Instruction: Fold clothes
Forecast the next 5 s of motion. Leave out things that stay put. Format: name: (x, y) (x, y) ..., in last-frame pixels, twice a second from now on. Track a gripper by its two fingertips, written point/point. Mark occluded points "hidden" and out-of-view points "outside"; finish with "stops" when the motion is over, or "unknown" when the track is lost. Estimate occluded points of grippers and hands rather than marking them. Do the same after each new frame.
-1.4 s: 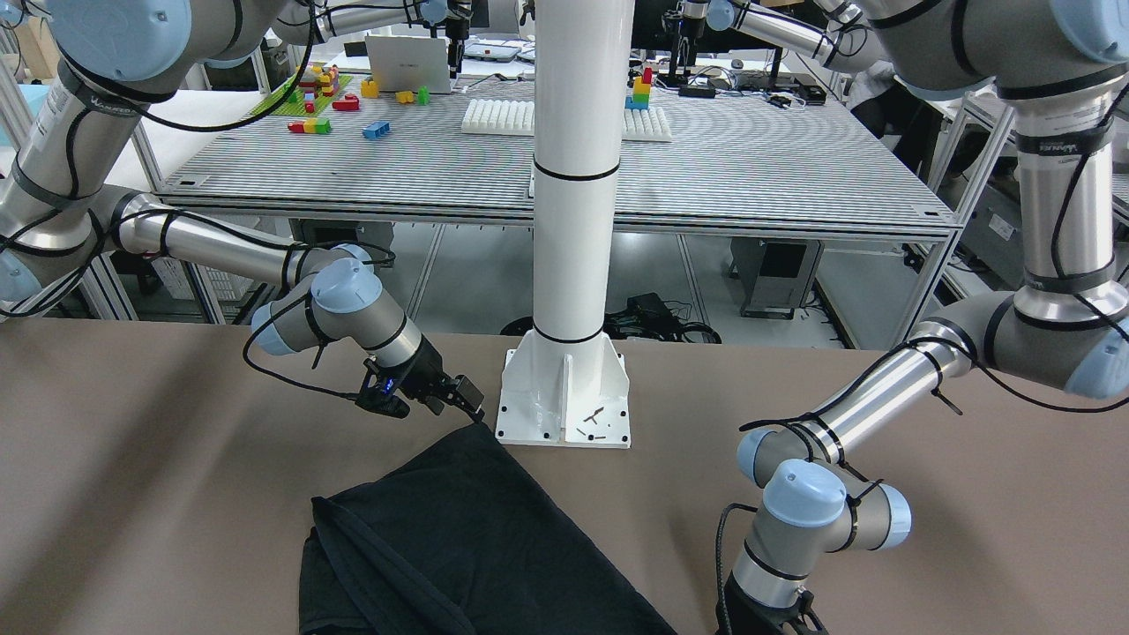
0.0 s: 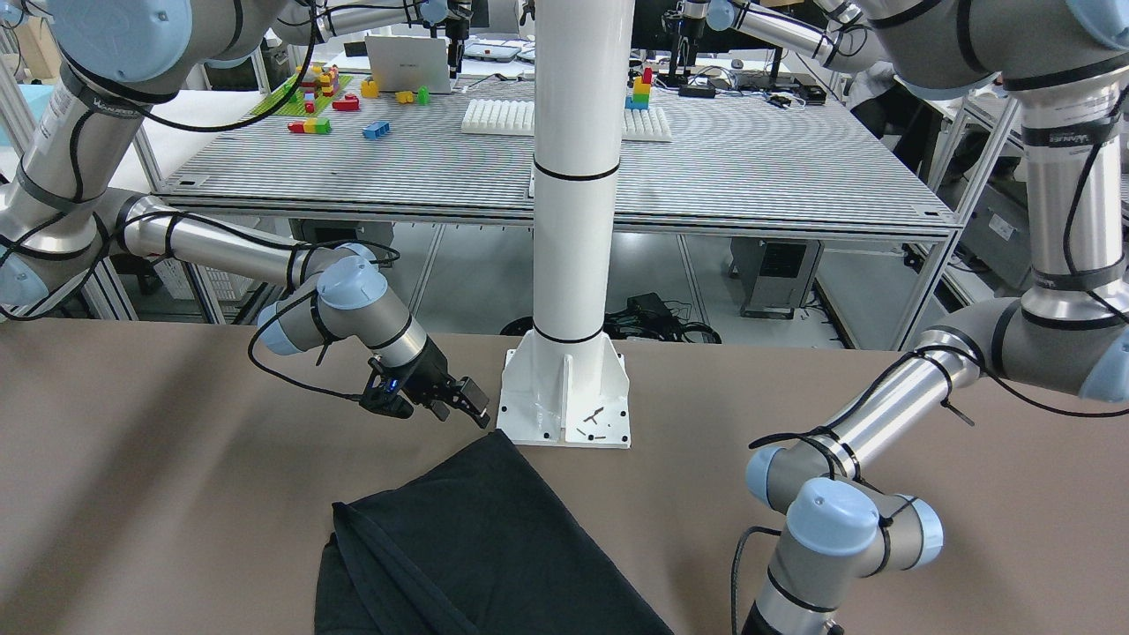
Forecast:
black T-shirt: (475, 563) (493, 572) (511, 582) (522, 589) stops
left gripper: (443, 420)/(487, 425) (438, 433)/(481, 438) (433, 446)/(475, 451) (432, 458)/(475, 462) (437, 475)/(488, 472) (443, 493)/(501, 484) (443, 514)/(497, 505) (443, 536)/(493, 525) (445, 539)/(487, 530) (448, 540)/(482, 533) (452, 541)/(477, 536)

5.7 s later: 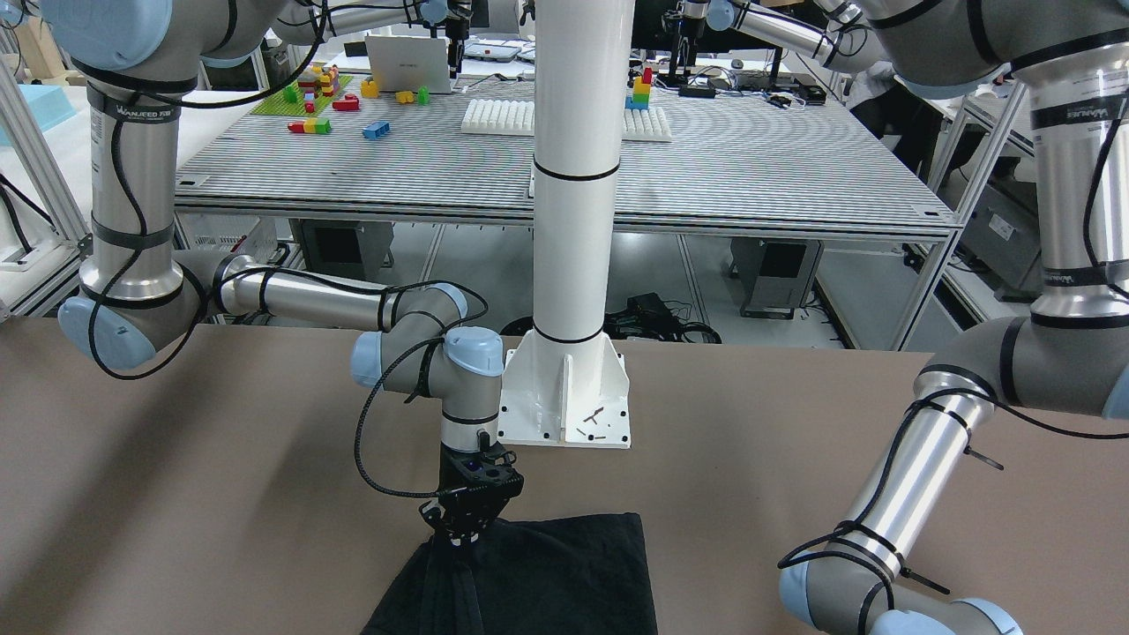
black T-shirt: (522, 589) (515, 583) (507, 575) stops
left gripper: (457, 543)/(471, 540) (430, 514)/(438, 513) (417, 504)/(444, 500) (400, 517)/(449, 512) (378, 567)/(453, 562) outside outside outside outside outside outside

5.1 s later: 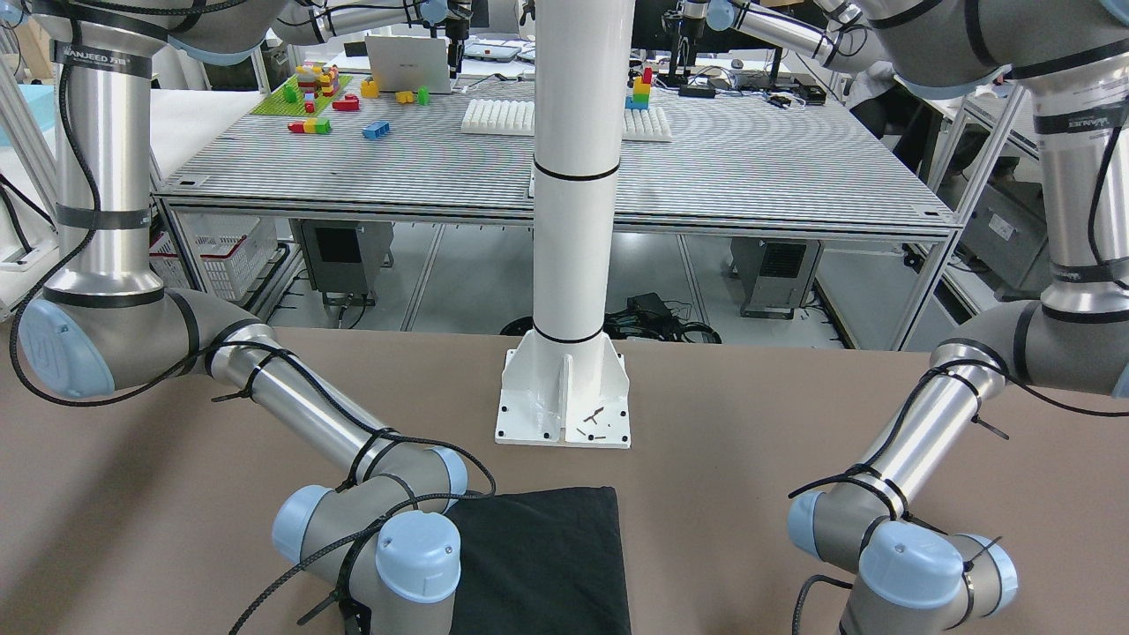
left gripper: outside outside outside outside outside outside (442, 513)/(448, 494) (437, 507)/(442, 495) (433, 501)/(438, 494) (437, 494)/(442, 488) (442, 486)/(447, 481)

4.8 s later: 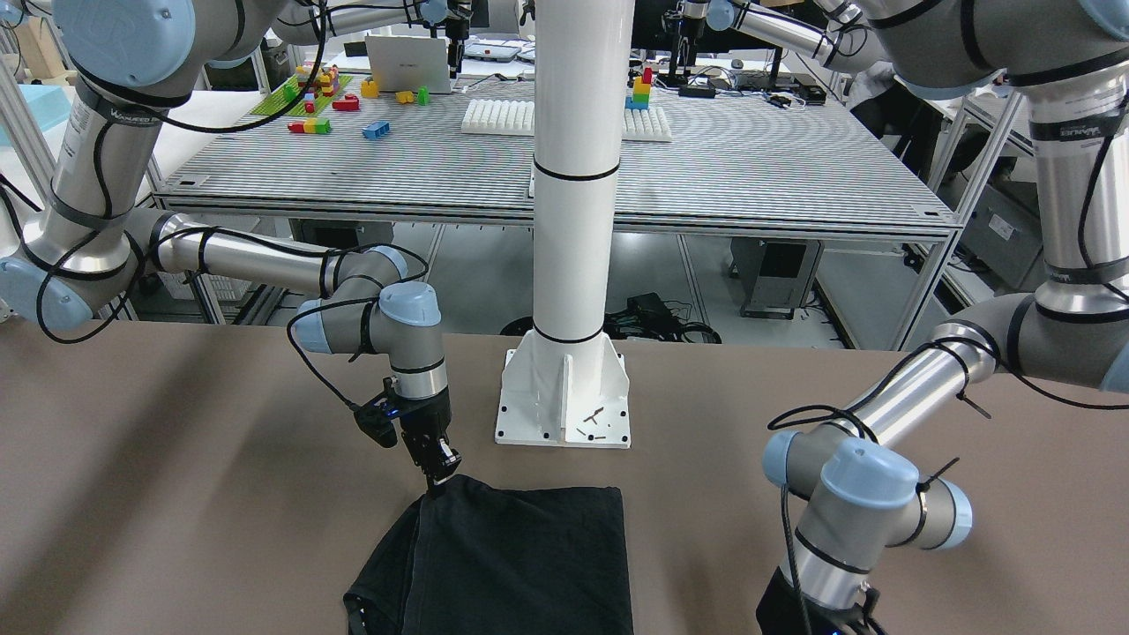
black T-shirt: (503, 568) (507, 563) (508, 563) (508, 563) (508, 563) (508, 564) (508, 566) (507, 573) (503, 606) (501, 623) hidden
left gripper: (439, 489)/(444, 483) (448, 480)/(453, 474) (450, 478)/(455, 473) (450, 478)/(455, 473) (450, 478)/(455, 473) (439, 485)/(444, 480) (428, 493)/(433, 487) (418, 499)/(423, 494) outside outside outside
right gripper: outside (649, 542)/(679, 531) (638, 517)/(661, 513) (624, 487)/(639, 492) (624, 488)/(630, 492) (627, 490)/(633, 493) (631, 492)/(636, 495) (633, 494)/(639, 496) outside outside outside

